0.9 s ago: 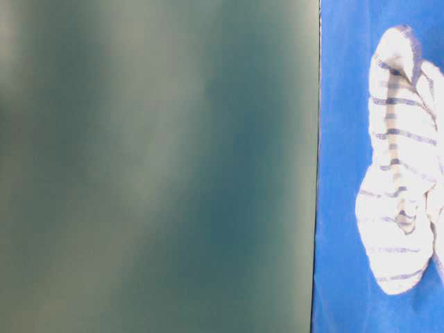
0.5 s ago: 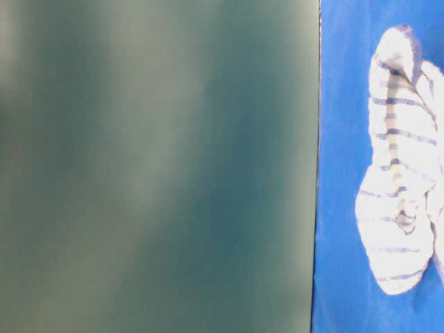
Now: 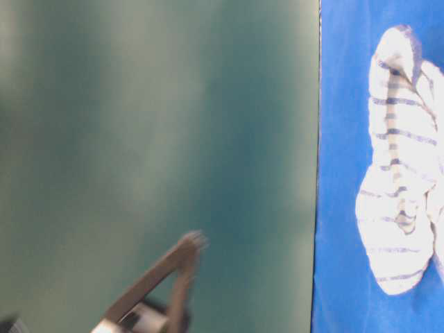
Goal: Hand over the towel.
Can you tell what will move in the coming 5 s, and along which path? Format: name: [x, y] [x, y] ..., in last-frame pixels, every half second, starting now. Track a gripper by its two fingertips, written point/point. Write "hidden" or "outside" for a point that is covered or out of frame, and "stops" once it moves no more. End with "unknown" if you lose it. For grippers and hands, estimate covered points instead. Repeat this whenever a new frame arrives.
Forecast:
white towel with blue stripes: [405, 164] [405, 164] [406, 158] [364, 157] [195, 177] [125, 216] [131, 213] [129, 233] [140, 260] [139, 247] [139, 231]
left gripper: [197, 235]/[205, 240] [387, 183]/[381, 186] [432, 174]/[426, 180] [363, 176]/[360, 181] [144, 202]/[147, 208] [59, 235]/[66, 242] [65, 231]/[72, 238] [65, 231]/[72, 238] [65, 232]/[71, 239] [65, 245]/[58, 253] [65, 258]/[43, 267]
right gripper: outside outside outside outside outside outside [98, 22]/[112, 21] [124, 210]/[136, 194] [154, 272]/[158, 250] [156, 257]/[160, 238] [157, 237]/[160, 221]

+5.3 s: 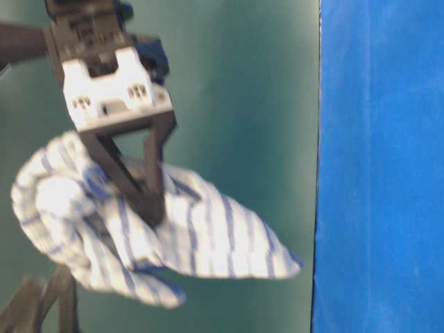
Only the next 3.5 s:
white towel with blue stripes: [138, 221] [130, 147] [179, 126] [358, 173] [390, 182] [389, 188] stops
left gripper: [65, 266]/[33, 277] [46, 312]/[20, 327] [46, 325]/[39, 329] [52, 325]/[45, 329] [57, 324]/[50, 328] [58, 325]/[51, 328] [61, 325]/[54, 328] [64, 325]/[57, 329]
right gripper: [157, 225]/[160, 210] [151, 148]/[152, 135] [202, 120]/[202, 111] [376, 147]/[368, 146] [422, 143]/[411, 142] [399, 145]/[387, 145] [286, 116]/[284, 119] [151, 80]/[162, 84]

